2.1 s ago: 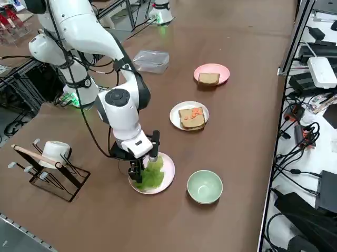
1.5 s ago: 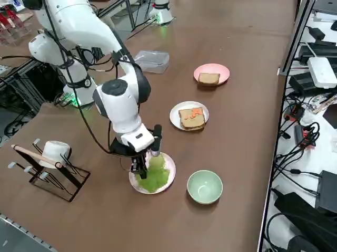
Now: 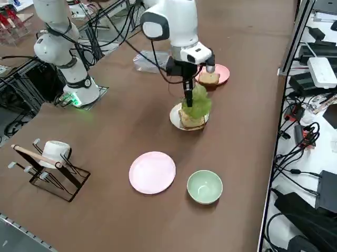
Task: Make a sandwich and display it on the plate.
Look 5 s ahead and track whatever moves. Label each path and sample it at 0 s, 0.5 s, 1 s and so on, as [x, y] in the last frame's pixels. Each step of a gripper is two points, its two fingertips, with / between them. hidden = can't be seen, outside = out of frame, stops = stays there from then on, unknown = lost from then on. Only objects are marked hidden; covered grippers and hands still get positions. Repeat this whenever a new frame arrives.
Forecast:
green lettuce leaf: [196, 102] [197, 105] [196, 108] [194, 111] [193, 113] [190, 116] stops
gripper: [189, 105]/[189, 105] [190, 105]/[190, 105] [190, 111]/[190, 110] [187, 113]/[187, 113] [187, 113]/[187, 112] [184, 116]/[184, 110] [188, 105]/[189, 98] [199, 84]/[204, 73] [203, 84]/[211, 71] [208, 88]/[212, 73] [209, 91]/[212, 76]

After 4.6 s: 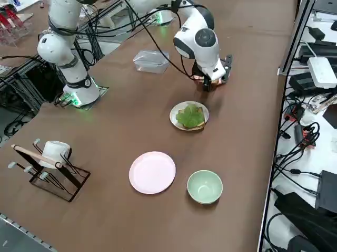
gripper: [208, 90]/[212, 75] [209, 91]/[212, 76] [210, 91]/[213, 76] [210, 88]/[212, 79] [211, 83]/[211, 82] [213, 73]/[213, 71] [206, 61]/[207, 60] [203, 72]/[203, 71] [200, 91]/[200, 89] [193, 101]/[193, 100] [191, 106]/[191, 104]

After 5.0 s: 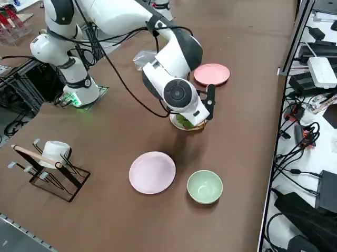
gripper: [191, 106]/[191, 104] [190, 108]/[190, 106] [190, 111]/[191, 106] [192, 115]/[192, 102] [194, 118]/[195, 97] [196, 120]/[196, 98] [192, 105]/[194, 83] [186, 68]/[190, 49] [171, 46]/[178, 29] [160, 22]/[171, 9] [149, 23]/[161, 11]

